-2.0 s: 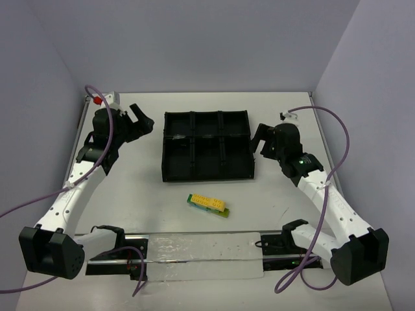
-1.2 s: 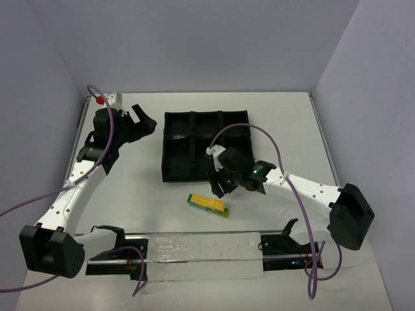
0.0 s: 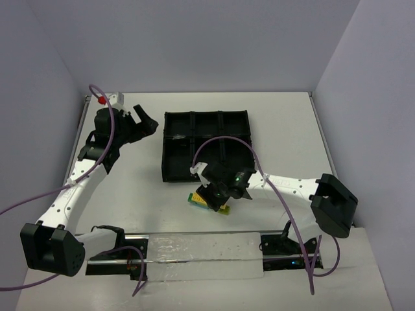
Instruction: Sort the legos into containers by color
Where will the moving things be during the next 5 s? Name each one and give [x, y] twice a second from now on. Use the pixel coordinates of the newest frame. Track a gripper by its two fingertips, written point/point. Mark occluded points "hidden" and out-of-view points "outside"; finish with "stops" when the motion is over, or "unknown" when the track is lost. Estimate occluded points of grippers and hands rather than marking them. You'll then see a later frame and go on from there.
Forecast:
yellow curved brick: [219, 203] [218, 200] [218, 181] [217, 164] [209, 154] [205, 153] stops
long yellow plate: [205, 200] [205, 193] [207, 170] [207, 151] [199, 139] [195, 137] [192, 138] stops
small green brick: hidden hidden [212, 183] [209, 165] [200, 156] [197, 155] [195, 156] stops
lime rectangular brick: [222, 209] [219, 208] [214, 190] [206, 174] [196, 164] [192, 163] [190, 164] stops
lime curved brick: hidden [200, 193] [202, 171] [201, 151] [193, 139] [189, 138] [187, 138] stops
long green plate: [209, 206] [207, 201] [207, 179] [203, 161] [194, 151] [191, 150] [188, 151] stops
blue brick: [200, 205] [199, 197] [197, 174] [194, 153] [185, 140] [180, 139] [178, 141] stops
small green brick: [193, 198] [193, 188] [195, 163] [194, 141] [186, 128] [181, 127] [179, 128] stops
robot's left gripper: [139, 130]/[157, 123] [139, 130]/[157, 123] [142, 128]/[157, 122] [167, 144]/[171, 142] [182, 144]/[181, 144] [186, 144]/[184, 144] [187, 141]/[184, 140] [189, 142]/[186, 141] stops
robot's right gripper: [210, 207]/[217, 198] [209, 203]/[214, 196] [213, 175]/[220, 172] [207, 155]/[211, 154] [200, 148]/[204, 147] [196, 146]/[198, 146] [195, 147]/[197, 147] [193, 149]/[195, 149] [193, 149]/[194, 149] [192, 149]/[194, 149] [196, 154]/[201, 153]

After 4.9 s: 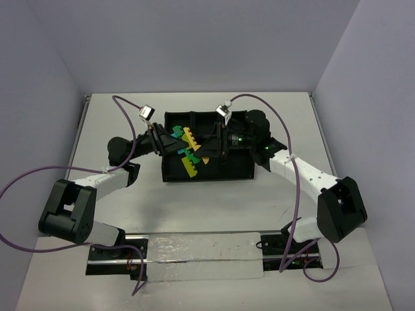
yellow curved brick: [203, 155] [202, 154] [203, 154] [212, 149] [233, 144] [239, 161] stops
long yellow plate: [192, 141] [191, 141] [191, 141] [189, 140] [183, 131] [185, 131] [189, 136] [193, 142] stops
small green brick: [195, 159] [194, 158] [194, 158] [192, 157] [188, 146] [189, 146] [191, 152] [193, 159] stops
lime rectangular brick: [189, 167] [189, 167] [189, 166] [187, 165] [183, 155] [184, 155] [185, 160] [187, 166] stops
lime curved brick: [186, 141] [185, 141] [185, 141] [183, 140] [178, 131] [180, 131] [183, 136] [188, 141] stops
long green plate: [188, 154] [187, 154] [187, 154] [185, 152] [181, 143] [182, 143] [184, 148] [187, 154] stops
blue brick: [178, 144] [177, 143] [177, 143] [175, 143] [170, 135] [172, 134] [175, 138] [179, 142] stops
small green brick: [178, 131] [177, 131] [177, 131] [175, 130] [168, 122] [170, 121] [175, 125] [180, 130] stops
robot's left gripper: [190, 143]/[188, 143] [189, 143]/[188, 143] [189, 142]/[188, 143] [187, 142]/[186, 142] [178, 132]/[179, 132] [181, 132]/[182, 132] [186, 138]/[185, 139] [190, 143]/[189, 144] stops
robot's right gripper: [194, 154]/[198, 153] [200, 155]/[204, 154] [203, 157]/[204, 156] [210, 153]/[212, 152] [231, 147]/[238, 148] [233, 154]/[248, 155] [217, 145]/[227, 140] [205, 146]/[210, 139] [194, 149]/[196, 145] stops

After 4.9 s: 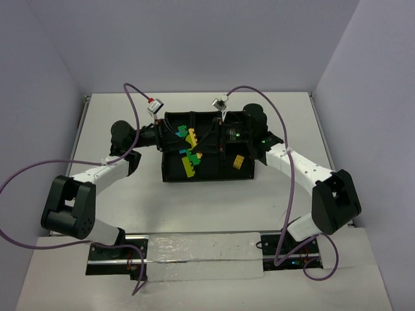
long yellow plate: [195, 143] [199, 142] [207, 137] [212, 134] [219, 135] [221, 135] [221, 135] [216, 135] [211, 132] stops
small green brick: [195, 160] [199, 158] [204, 152] [208, 148] [215, 149] [217, 150] [217, 150] [211, 150] [206, 148] stops
lime rectangular brick: [189, 167] [187, 166] [185, 165] [179, 156] [157, 149] [143, 155] [139, 155] [139, 155] [139, 155] hidden hidden
lime curved brick: [189, 143] [189, 142] [186, 141] [179, 133] [161, 123] hidden [133, 143] hidden hidden hidden hidden
long green plate: [189, 155] [188, 154] [185, 153] [178, 144] [153, 139] [136, 147] [136, 148] hidden hidden hidden hidden
blue brick: [181, 143] [180, 143] [177, 141] [171, 135] [147, 133] [131, 145] [127, 145] hidden hidden hidden [126, 145]
small green brick: [183, 131] [181, 130] [179, 130] [170, 123] [152, 115] hidden [124, 139] hidden hidden hidden [124, 139]
robot's left gripper: [191, 143]/[191, 144] [191, 144]/[191, 145] [188, 143]/[187, 145] [184, 136]/[185, 136] [137, 130]/[141, 126] [132, 148]/[136, 143] [125, 150]/[137, 136] [167, 123]/[178, 119] [192, 137]/[195, 139] [201, 144]/[200, 148] [206, 146]/[205, 148]
robot's right gripper: [193, 149]/[195, 147] [195, 149]/[196, 147] [202, 143]/[203, 142] [208, 139]/[212, 139] [215, 140]/[221, 140] [216, 140]/[222, 140] [216, 140]/[222, 140] [213, 140]/[218, 140] [206, 136]/[208, 135] [204, 136]/[206, 136] [203, 137]/[204, 137]

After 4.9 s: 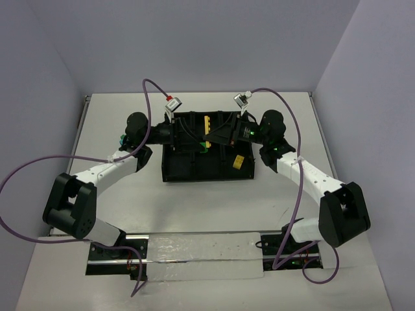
long yellow plate: [207, 132] [207, 133] [224, 132] [237, 142] [234, 155] [230, 159] stops
small green brick: [203, 148] [203, 149] [195, 143] [204, 146] [208, 152] [213, 157] stops
lime rectangular brick: hidden hidden [139, 155] [139, 155] [139, 155] [139, 155] [139, 155] [139, 155] [139, 156] [144, 148] [162, 143]
lime curved brick: hidden hidden hidden [133, 143] [133, 143] hidden hidden hidden hidden hidden [168, 121]
blue brick: [126, 145] [126, 145] hidden [126, 145] [126, 145] hidden hidden hidden hidden hidden [160, 121]
small green brick: [124, 139] [124, 139] hidden [124, 139] [124, 139] hidden hidden hidden hidden hidden [165, 111]
robot's left gripper: [206, 146]/[205, 148] [207, 148]/[206, 149] [197, 141]/[197, 142] [207, 143]/[211, 141] [207, 150]/[212, 148] [197, 144]/[210, 141] [130, 142]/[144, 131] [132, 161]/[143, 152] [138, 160]/[142, 155] [135, 152]/[139, 149] [165, 141]/[169, 141]
robot's right gripper: [203, 137]/[205, 137] [203, 138]/[204, 137] [218, 135]/[221, 135] [237, 146]/[244, 148] [234, 152]/[245, 154] [232, 149]/[248, 152] [236, 141]/[252, 143] [234, 143]/[250, 145] [232, 143]/[248, 146] [230, 144]/[246, 147] [216, 128]/[230, 131]

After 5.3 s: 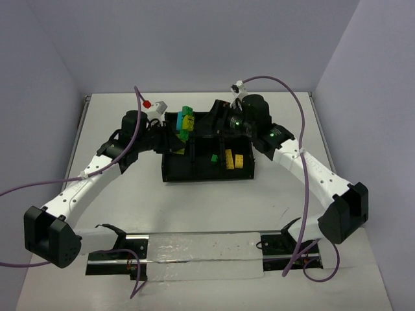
lime rectangular brick: [179, 145] [184, 147] [185, 148] [184, 148] [184, 149] [186, 150] [185, 150] [187, 156] stops
lime curved brick: [189, 122] [194, 126] [195, 127] [197, 129] hidden hidden hidden hidden hidden hidden hidden
long green plate: [185, 132] [190, 136] [191, 137] [193, 138] [211, 137] [241, 134] [248, 139] [247, 142] [239, 151] [229, 161] [223, 165]
blue brick: [180, 121] [185, 125] [186, 125] [188, 127] [208, 126] [238, 123] [245, 128] [244, 131] [234, 139] [222, 150] [215, 155]
small green brick: [187, 111] hidden [193, 115] [195, 117] [216, 116] [247, 114] [254, 119] [252, 121] [241, 129] [227, 138] [219, 143]
robot's left gripper: [181, 145]/[185, 145] [186, 149]/[190, 149] [187, 149]/[191, 150] [186, 150]/[189, 150] [184, 150]/[188, 150] [186, 151]/[190, 151] [177, 148]/[181, 147] [168, 150]/[184, 148] [186, 126]/[196, 127] [202, 139]/[203, 143] [210, 143]/[210, 148]
robot's right gripper: [197, 124]/[211, 127] [187, 122]/[203, 125] [182, 126]/[193, 128] [184, 127]/[191, 128] [193, 128]/[200, 130] [238, 122]/[245, 124] [245, 130]/[253, 132] [244, 131]/[252, 133] [228, 141]/[233, 140] [222, 152]/[223, 148] [214, 158]/[215, 154]

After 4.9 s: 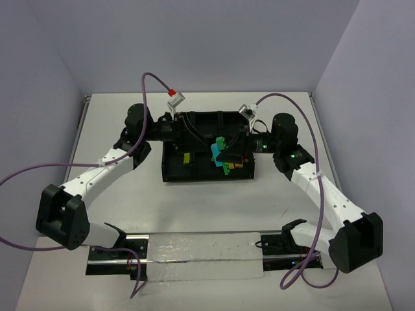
lime curved brick: hidden hidden hidden hidden [217, 153] [205, 152] [200, 151] [201, 151] [205, 151] [207, 143] [213, 138]
long green plate: [224, 165] [220, 166] [220, 165] [219, 165] [215, 163] [204, 161] [199, 160] [200, 160] [203, 160] [204, 152] [209, 146]
blue brick: [217, 155] [212, 157] [212, 157] [211, 157] [207, 155] [195, 153] [191, 153] [190, 153] [189, 154] [165, 145] [148, 151]
small green brick: [220, 143] [215, 144] [215, 143] [214, 144] [210, 142] [197, 140] [192, 140] [192, 140] [190, 142] [163, 134] hidden
robot's left gripper: [208, 142]/[208, 147] [214, 144]/[213, 149] [216, 147]/[216, 150] [216, 148]/[216, 150] [206, 145]/[207, 146] [194, 143]/[195, 145] [193, 144]/[194, 145] [193, 144]/[194, 146] [191, 146]/[192, 148] [164, 135]/[168, 133] [142, 148]/[147, 144]
robot's right gripper: [216, 157]/[217, 154] [210, 159]/[211, 155] [210, 159]/[211, 155] [209, 160]/[211, 153] [211, 161]/[217, 152] [209, 159]/[213, 151] [199, 151]/[201, 146] [198, 151]/[199, 149] [205, 151]/[205, 149] [204, 144]/[206, 143] [210, 137]/[216, 137]

